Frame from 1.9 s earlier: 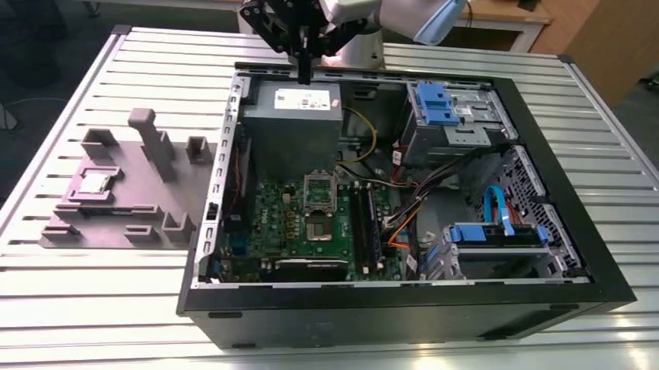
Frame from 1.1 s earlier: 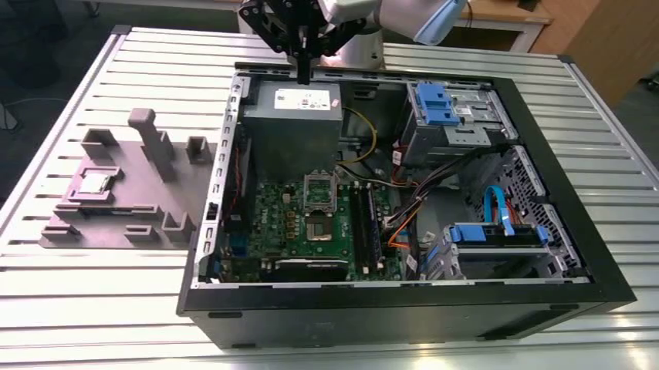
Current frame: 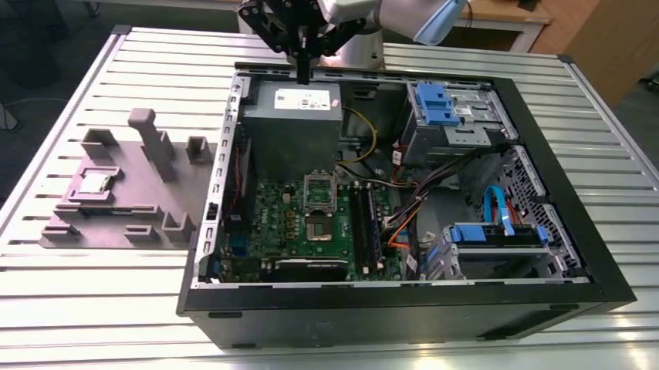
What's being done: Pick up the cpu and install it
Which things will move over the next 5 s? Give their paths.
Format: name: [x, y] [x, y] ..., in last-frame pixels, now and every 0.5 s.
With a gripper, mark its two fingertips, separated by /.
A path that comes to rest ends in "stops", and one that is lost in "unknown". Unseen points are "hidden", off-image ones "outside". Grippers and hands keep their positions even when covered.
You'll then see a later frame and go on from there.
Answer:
gripper: [304, 81]/[304, 81] [303, 81]/[303, 81] [297, 81]/[297, 81] [289, 81]/[289, 81] [279, 81]/[279, 81] [274, 81]/[274, 81] [273, 81]/[273, 81] [272, 81]/[271, 81] [269, 80]/[269, 80] stops

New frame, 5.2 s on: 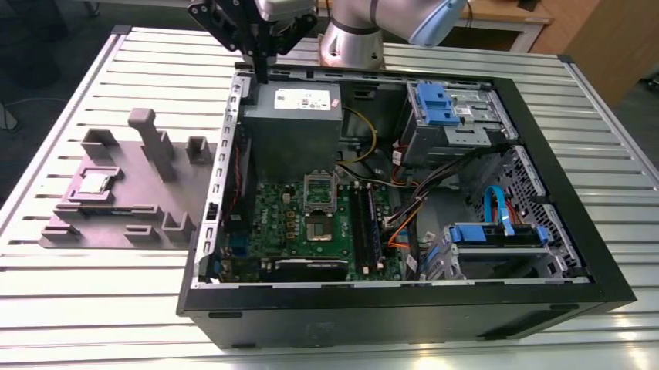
gripper: [264, 80]/[264, 80] [261, 80]/[260, 80] [255, 80]/[254, 80] [249, 80]/[249, 80] [244, 80]/[244, 80] [240, 80]/[240, 80] [237, 80]/[237, 80] [234, 80]/[234, 80] [231, 80]/[231, 80] stops

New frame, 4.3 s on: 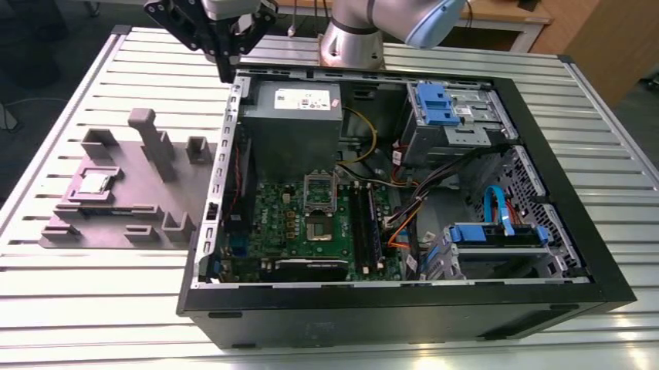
gripper: [230, 80]/[230, 80] [227, 80]/[227, 80] [225, 80]/[225, 80] [223, 80]/[223, 80] [221, 80]/[220, 80] [219, 80]/[219, 80] [217, 80]/[217, 80] [215, 80]/[215, 80] [213, 80]/[213, 80] stops

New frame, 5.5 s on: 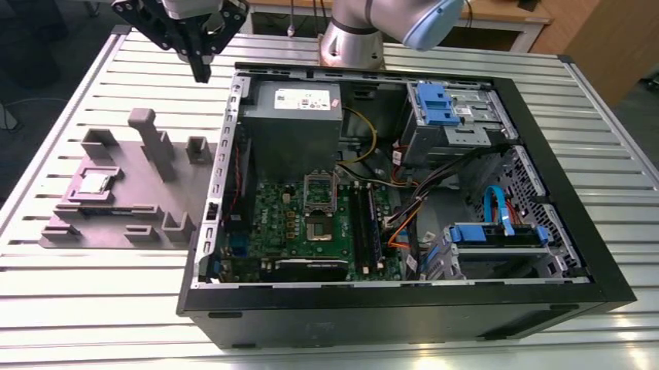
gripper: [204, 80]/[204, 80] [196, 80]/[196, 80] [188, 80]/[188, 80] [179, 80]/[178, 80] [165, 81]/[165, 81] [146, 82]/[146, 82] [130, 84]/[130, 84] [115, 87]/[115, 87] [99, 91]/[99, 91] [84, 95]/[84, 95] [68, 99]/[67, 99]

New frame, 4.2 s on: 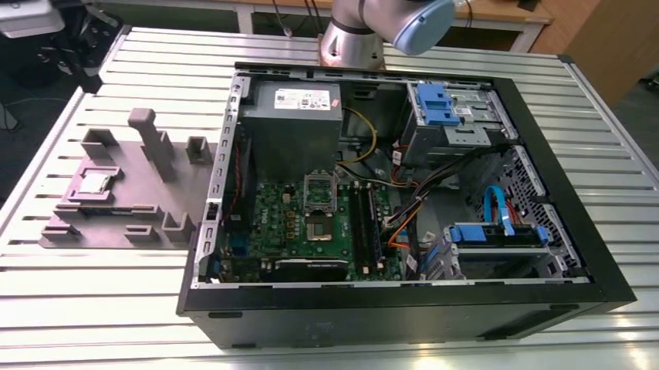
gripper: [93, 93]/[93, 93] [78, 96]/[77, 96] [63, 101]/[63, 101] [56, 103]/[55, 103] [64, 104]/[48, 103] [73, 109]/[39, 106] [75, 113]/[28, 110] [66, 118]/[19, 116] [69, 124]/[23, 121] [73, 129]/[28, 127] [80, 134]/[36, 132]

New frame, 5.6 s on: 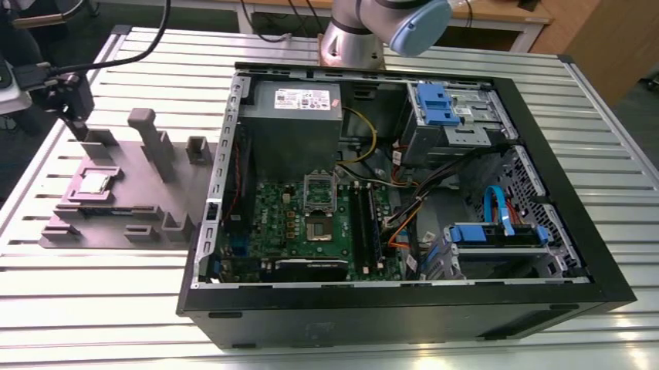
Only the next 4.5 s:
gripper: [84, 141]/[40, 138] [85, 148]/[42, 146] [90, 153]/[48, 151] [94, 157]/[52, 155] [96, 158]/[55, 156] [98, 162]/[58, 160] [101, 166]/[61, 165] [104, 170]/[65, 168] [105, 174]/[66, 173] [107, 178]/[69, 176]

